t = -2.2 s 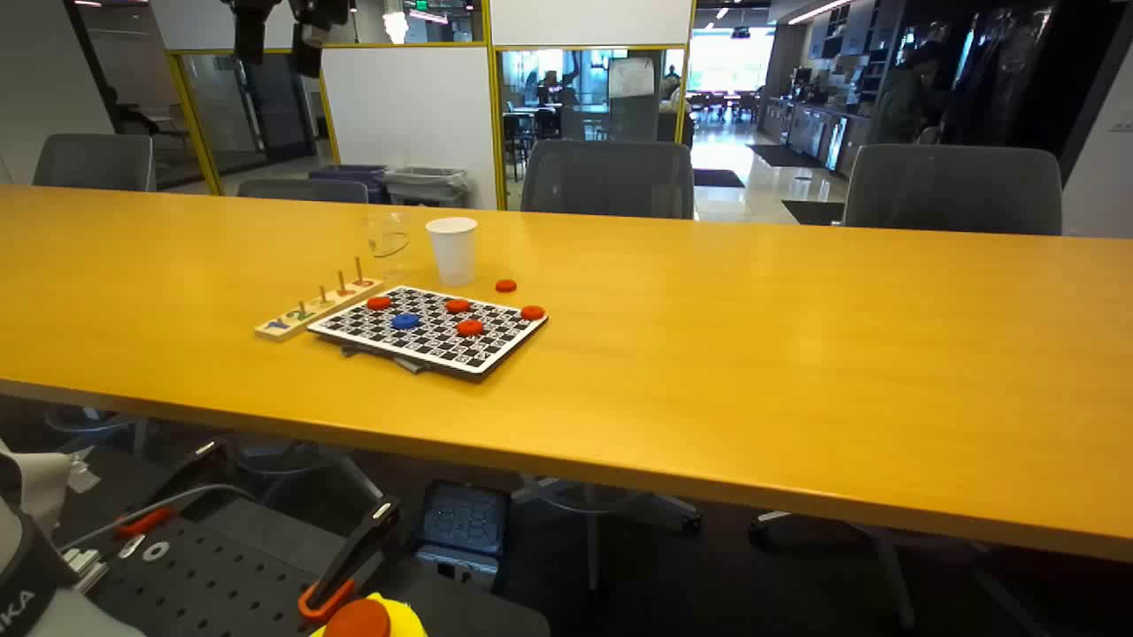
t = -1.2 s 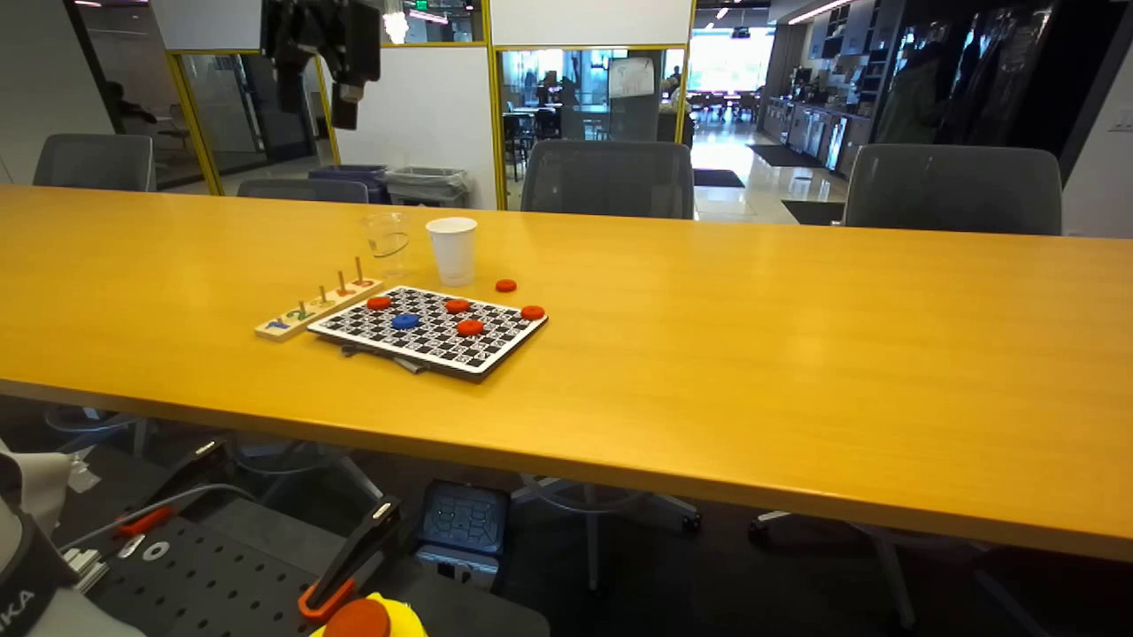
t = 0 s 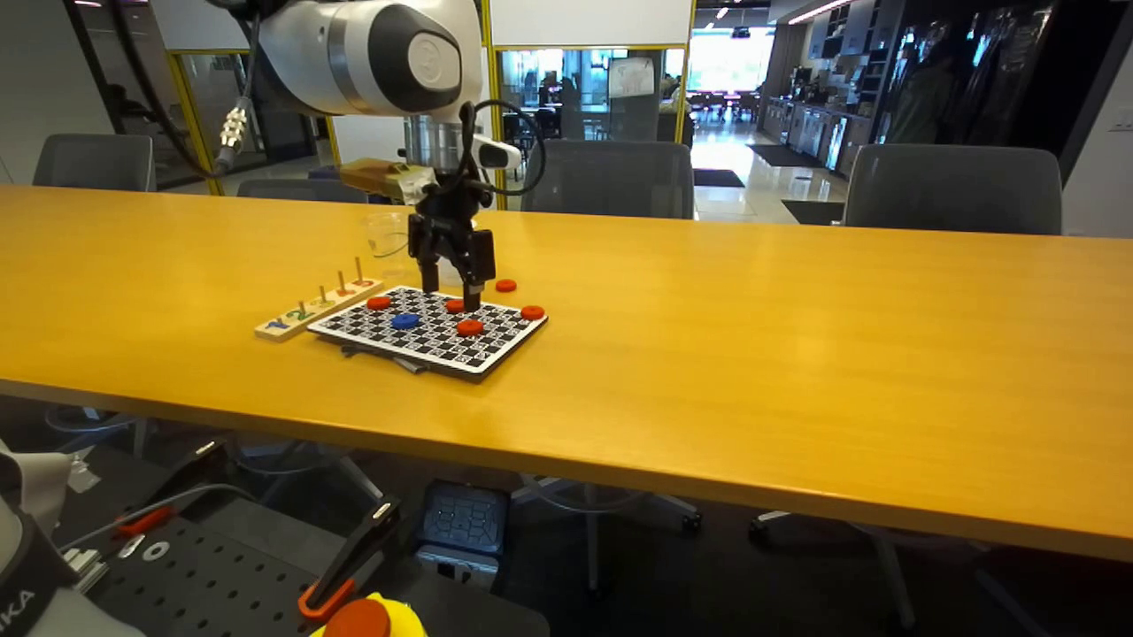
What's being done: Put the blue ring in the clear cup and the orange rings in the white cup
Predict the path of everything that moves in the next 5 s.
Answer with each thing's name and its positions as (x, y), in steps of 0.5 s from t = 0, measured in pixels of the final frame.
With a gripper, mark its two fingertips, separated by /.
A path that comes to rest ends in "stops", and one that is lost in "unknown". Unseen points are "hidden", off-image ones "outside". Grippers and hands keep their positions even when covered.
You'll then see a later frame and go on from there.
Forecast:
orange ring: (469, 327) (469, 327) (470, 328) (471, 329) (473, 329) (472, 278) (467, 243) (457, 230) (446, 217) (441, 211) hidden
gripper: (471, 310)/(433, 293) (483, 328)/(446, 311) (493, 336)/(457, 318) (492, 337)/(465, 323) (484, 335)/(469, 326) (486, 303)/(470, 295) (471, 223)/(454, 218) (441, 194)/(423, 190) (446, 207)/(429, 203) (457, 219)/(439, 215) (469, 218)/(441, 213)

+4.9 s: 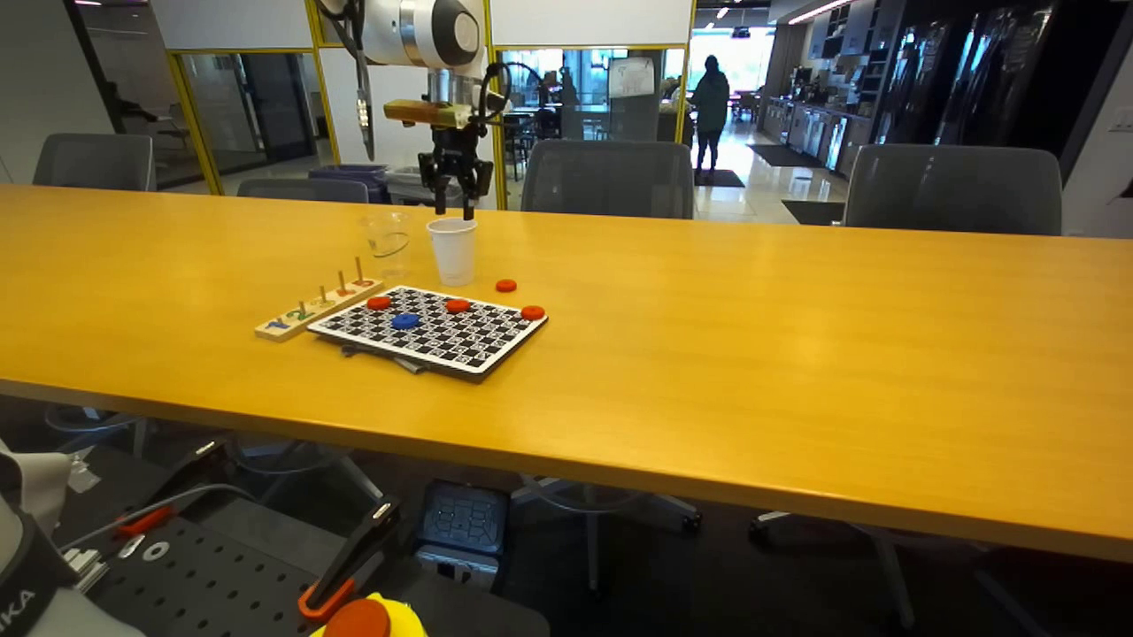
gripper: (467, 219)/(442, 214) (480, 203)/(440, 196) (514, 197)/(467, 195) (551, 216)/(499, 223) (537, 238)/(490, 250) (524, 257)/(479, 268) (522, 269)/(478, 279) (521, 272)/(477, 281) (523, 280)/(480, 287) (521, 284)/(488, 290) (516, 285)/(497, 288)

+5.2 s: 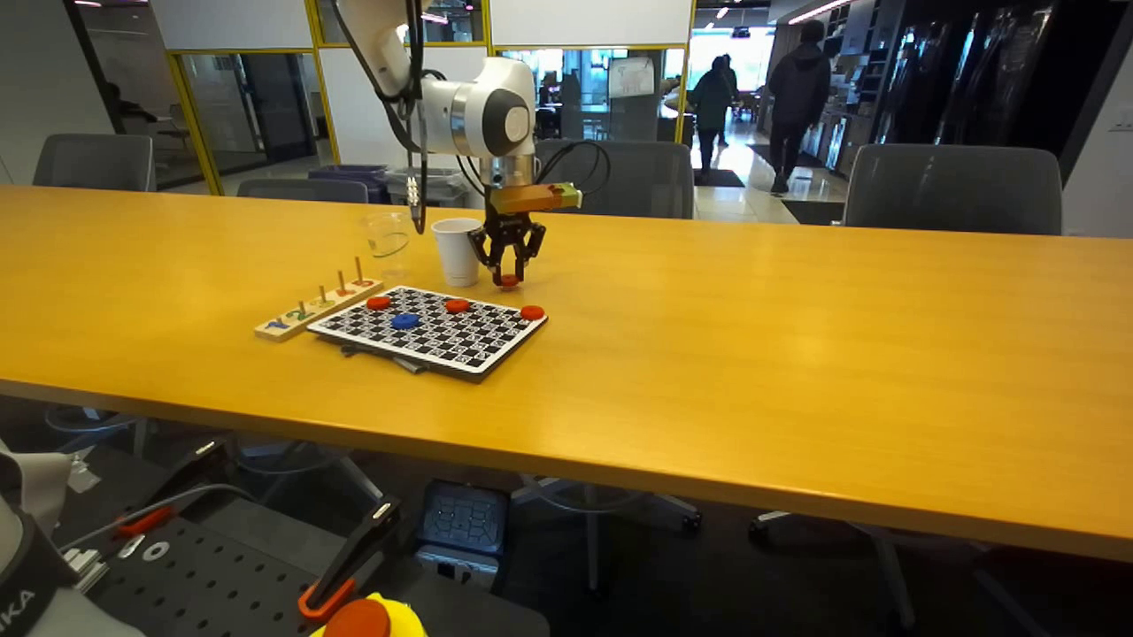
orange ring: (508, 280) (498, 238) (457, 203) (436, 206) (443, 212) (448, 212) hidden hidden hidden hidden hidden
gripper: (518, 280)/(499, 284) (510, 238)/(489, 243) (467, 203)/(446, 209) (447, 205)/(426, 210) (454, 212)/(433, 217) (460, 213)/(440, 217) (476, 209)/(436, 217) (492, 208)/(441, 214) (507, 248)/(453, 248) (521, 283)/(472, 278) (532, 308)/(487, 297)

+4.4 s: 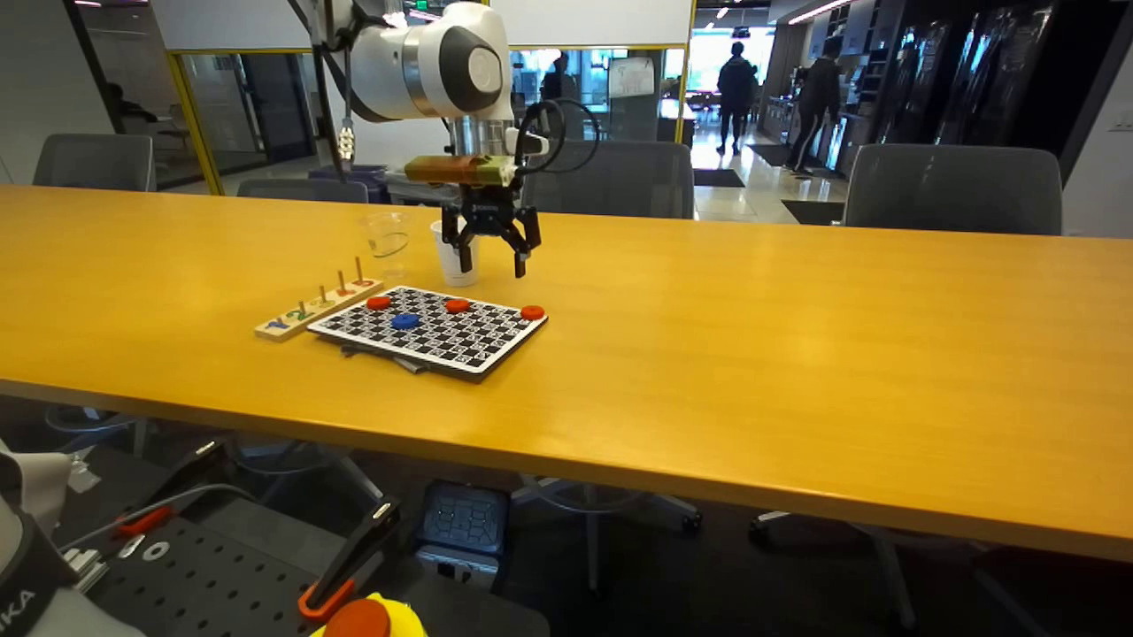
orange ring: (533, 313) (533, 313) (533, 313) (533, 313) (534, 313) (535, 313) (535, 298) (499, 247) (460, 216) stops
gripper: (519, 277)/(469, 272) (529, 304)/(484, 294) (540, 318)/(496, 304) (548, 314)/(505, 301) (552, 318)/(516, 306) (546, 319)/(528, 313) (547, 307)/(528, 301) (515, 249)/(496, 246) (473, 219)/(454, 217) stops

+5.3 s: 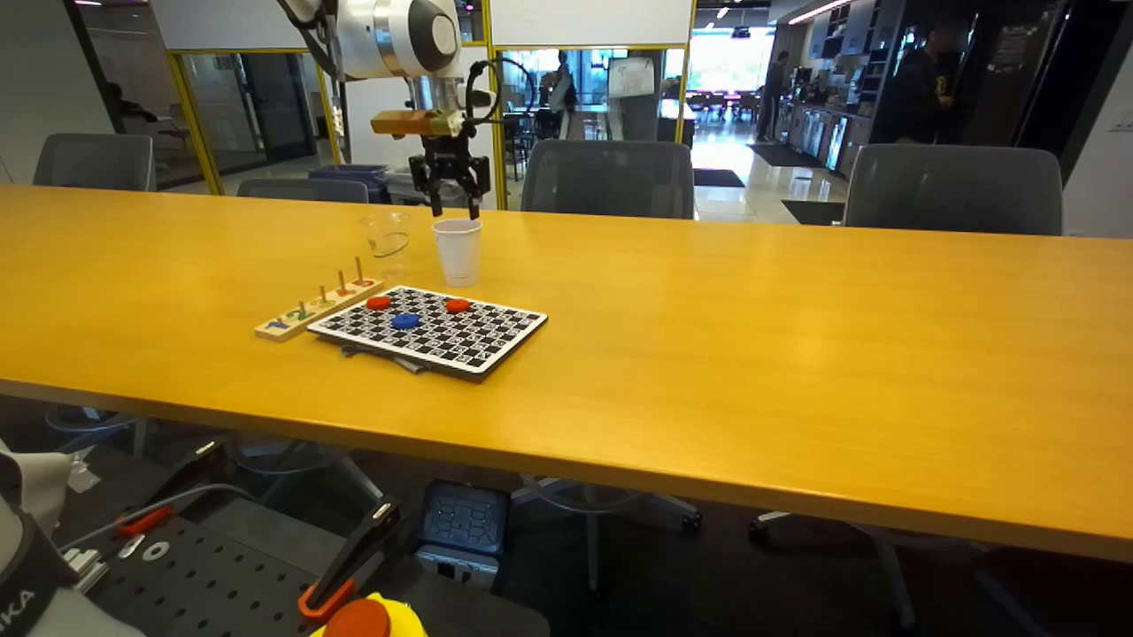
orange ring: (379, 303) (379, 303) (379, 303) (379, 303) (379, 303) (379, 303) (379, 303) (379, 302) (383, 292) (399, 253) (416, 214)
gripper: (474, 218)/(440, 216) (460, 213)/(418, 211) (413, 241)/(367, 238) (403, 278)/(357, 273) (404, 296)/(358, 290) (404, 307)/(357, 300) (403, 308)/(358, 301) (393, 306)/(372, 303) (395, 296)/(374, 293) (410, 239)/(388, 237) (429, 218)/(409, 216)

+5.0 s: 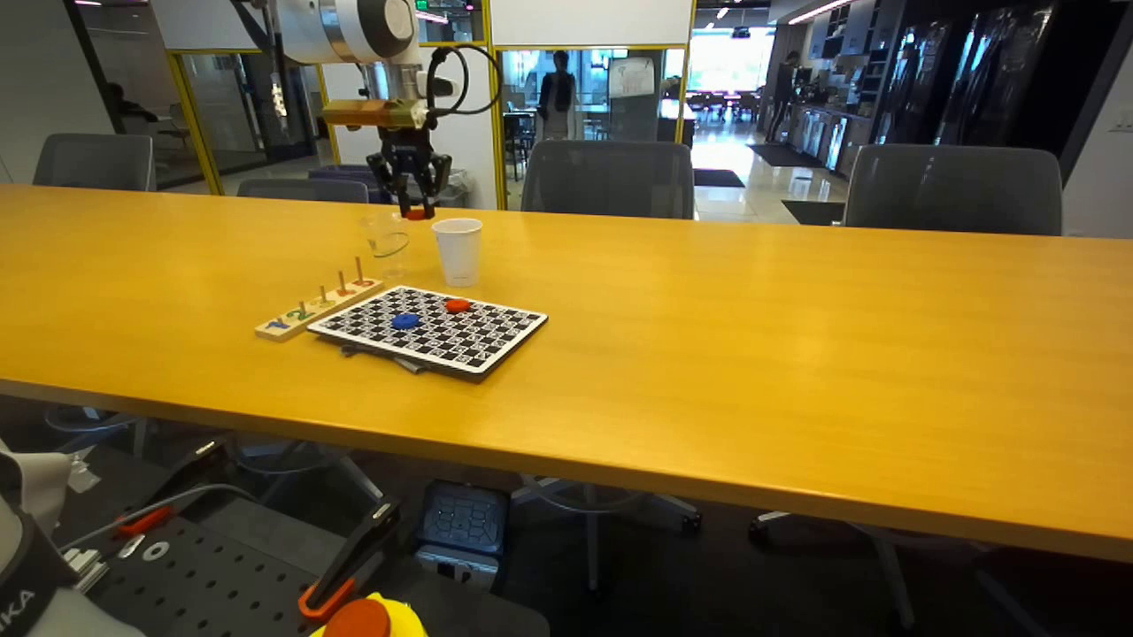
orange ring: (416, 214) (441, 218) hidden hidden hidden hidden hidden hidden hidden hidden hidden
gripper: (429, 218)/(409, 216) (454, 220)/(434, 219) (473, 221)/(447, 219) (481, 216)/(438, 213) (456, 228)/(412, 225) (432, 269)/(390, 260) (435, 309)/(397, 296) (429, 323)/(392, 307) (425, 327)/(391, 312) (416, 329)/(399, 321) (416, 316)/(399, 309)

